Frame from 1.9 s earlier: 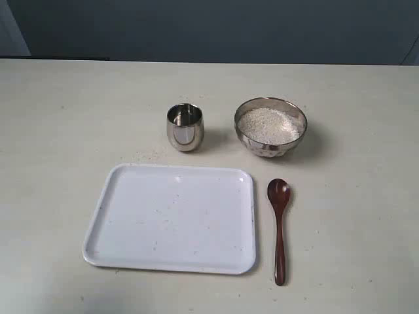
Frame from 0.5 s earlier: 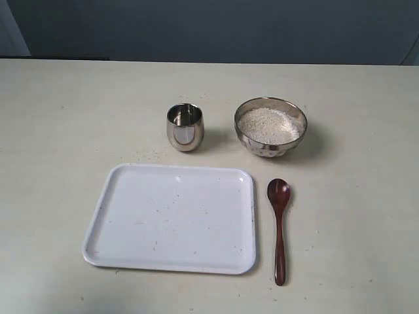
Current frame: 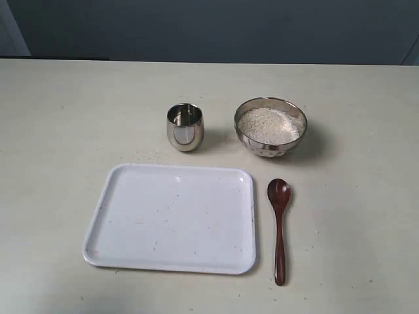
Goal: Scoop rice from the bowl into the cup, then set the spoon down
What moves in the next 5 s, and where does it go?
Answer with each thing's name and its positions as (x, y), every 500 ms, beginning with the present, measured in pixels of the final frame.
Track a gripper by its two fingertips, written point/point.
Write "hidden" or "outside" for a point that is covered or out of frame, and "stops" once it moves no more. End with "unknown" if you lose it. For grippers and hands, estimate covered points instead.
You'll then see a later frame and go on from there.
dark red wooden spoon: (279, 230) (279, 230) (279, 230) (279, 230) (279, 230) (279, 230) (284, 236) (297, 252) (328, 137) (313, 99) (301, 99)
robot's right gripper: outside (289, 224)/(308, 223) (256, 235)/(288, 235) (263, 254)/(296, 256) (261, 254)/(295, 257) (255, 263)/(290, 265) (265, 269)/(293, 271) (288, 291)/(302, 290) (370, 196)/(381, 186) (376, 75)/(376, 61) (349, 92)/(345, 81)

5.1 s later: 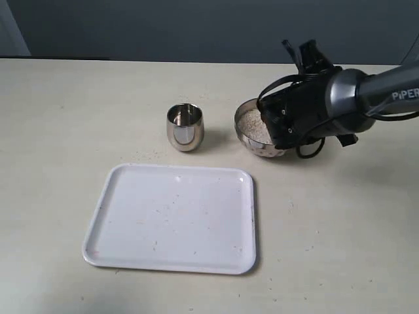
dark red wooden spoon: (300, 99) (301, 97) (302, 94) (299, 99) (283, 113) (283, 118) (284, 123) (285, 128) (288, 127) (290, 125) (297, 127)
steel bowl of rice: (270, 127) (270, 127) (270, 127) (270, 124) (259, 126) stops
robot's right gripper: (348, 91)/(343, 80) (343, 98)/(337, 88) (331, 83)/(325, 73) (331, 91)/(325, 82) (321, 109)/(315, 100) (318, 123)/(314, 112) (324, 132)/(321, 122) (323, 135)/(321, 125) (312, 127)/(311, 117) (325, 137)/(326, 127) (334, 142)/(335, 132)

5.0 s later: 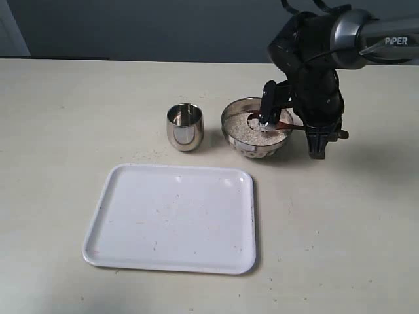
dark red wooden spoon: (297, 127) (299, 126) (293, 116) (291, 118) (290, 118) (289, 120) (287, 126) (285, 127) (283, 128) (277, 121) (271, 115)
robot's right gripper: (334, 142)/(335, 132) (336, 142)/(337, 132) (329, 135)/(331, 125) (326, 138)/(328, 128) (326, 138)/(328, 129) (324, 139)/(327, 130) (322, 145)/(324, 136) (317, 146)/(319, 137) (317, 146)/(319, 137) (318, 140)/(320, 130) (314, 143)/(316, 134)

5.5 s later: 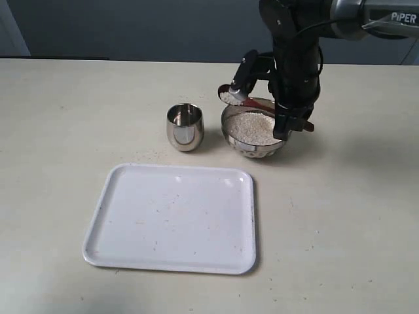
dark red wooden spoon: (265, 109) (267, 114) (268, 119) (270, 124) (242, 110) (222, 100) (218, 101) stops
robot's right gripper: (299, 132)/(303, 123) (291, 133)/(294, 124) (296, 147)/(299, 138) (297, 146)/(301, 138) (272, 134)/(276, 125) (255, 120)/(258, 110) (248, 117)/(250, 107) (248, 116)/(250, 107) (251, 112)/(253, 102) stops

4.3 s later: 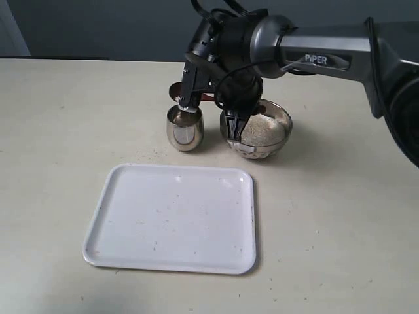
dark red wooden spoon: (217, 99) (218, 99) (220, 97) (222, 93) (219, 92) (215, 91) (212, 100) hidden hidden hidden hidden
robot's right gripper: (251, 114)/(253, 103) (253, 113)/(255, 103) (254, 111)/(255, 100) (257, 105)/(258, 95) (252, 103)/(253, 92) (252, 104)/(254, 93) (253, 107)/(253, 96) (251, 96)/(250, 85) (253, 93)/(253, 82) (253, 90)/(253, 79) (254, 91)/(256, 80)

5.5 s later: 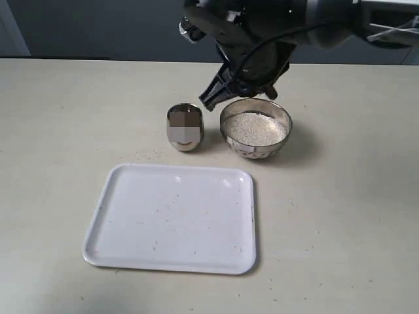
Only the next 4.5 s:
dark red wooden spoon: (237, 67) (166, 179) (174, 206) (177, 207) stops
robot's right gripper: (258, 91)/(269, 82) (184, 226)/(192, 218) (195, 237)/(203, 228) (195, 237)/(208, 223) (180, 128)/(180, 128) (202, 108)/(202, 108) outside outside outside outside

